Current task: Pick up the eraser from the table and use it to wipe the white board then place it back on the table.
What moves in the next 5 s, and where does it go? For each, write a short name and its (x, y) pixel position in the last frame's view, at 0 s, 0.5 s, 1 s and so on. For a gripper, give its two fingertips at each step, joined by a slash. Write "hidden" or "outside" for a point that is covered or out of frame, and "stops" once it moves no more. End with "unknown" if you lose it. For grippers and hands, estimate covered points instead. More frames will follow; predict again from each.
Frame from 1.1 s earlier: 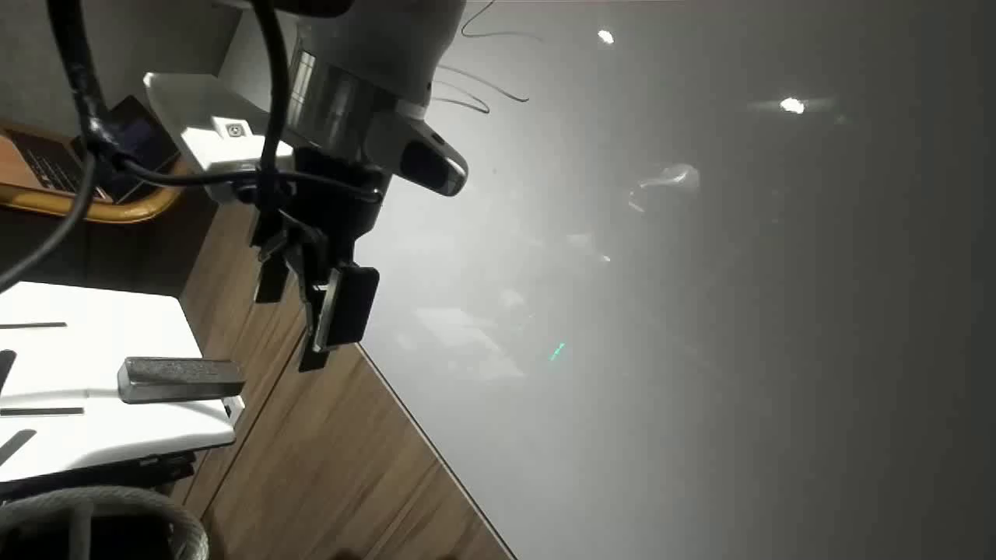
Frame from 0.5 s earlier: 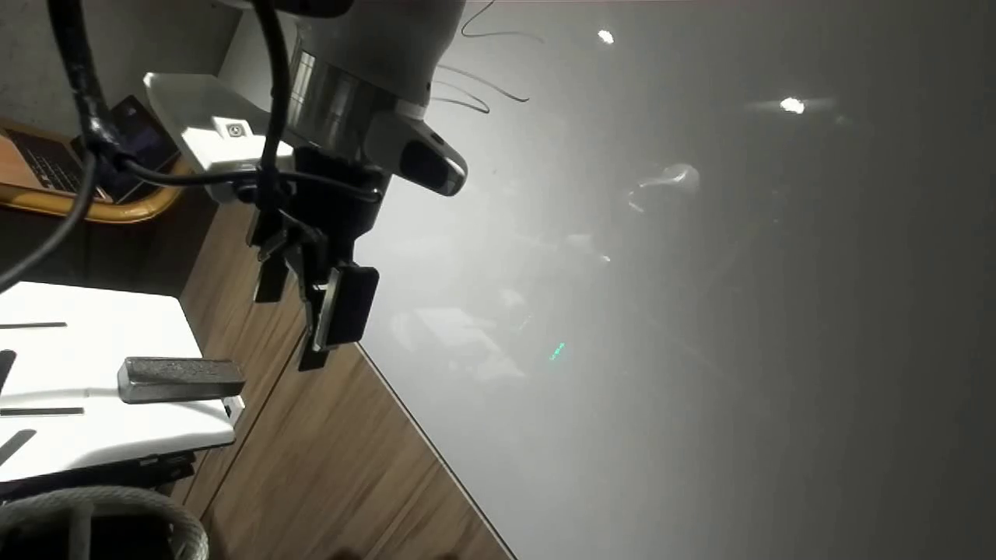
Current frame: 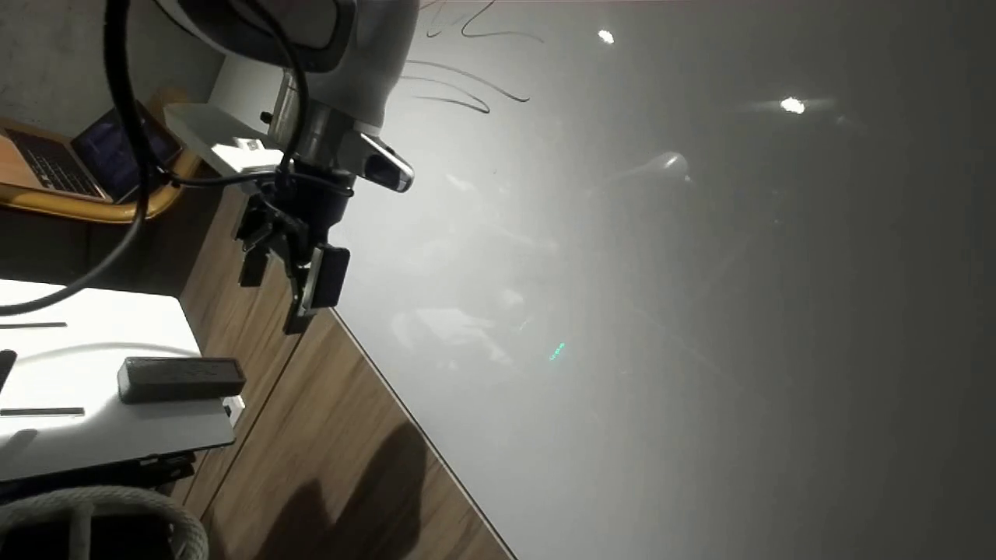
dark rectangular eraser: (180, 380) (180, 380) (180, 380) (180, 380) (180, 380) (180, 380) (180, 380) (182, 381) (214, 360) (303, 259) (358, 169)
gripper: (292, 332)/(250, 290) (289, 336)/(260, 295) (255, 343)/(224, 307) (215, 377)/(188, 341) (190, 392)/(167, 352) (191, 390)/(167, 350) (187, 398)/(164, 357) (181, 391)/(164, 367) (198, 381)/(180, 360) (316, 263)/(291, 253) (385, 155)/(360, 151)

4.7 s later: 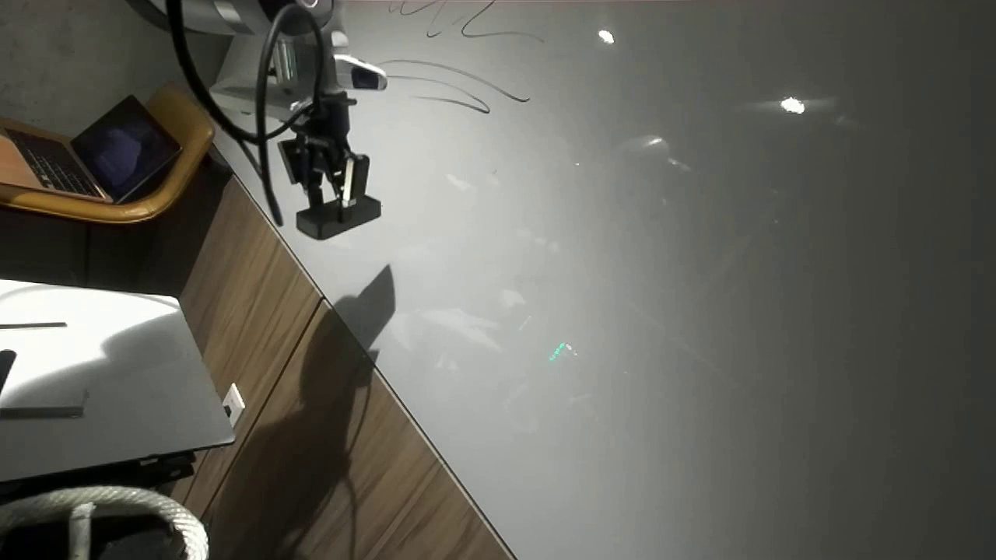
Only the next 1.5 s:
dark rectangular eraser: (338, 216) (368, 145) (398, 74) (419, 26)
gripper: (346, 219)/(321, 212) (396, 132)/(371, 129) (399, 71)/(375, 70) (452, 4)/(429, 10)

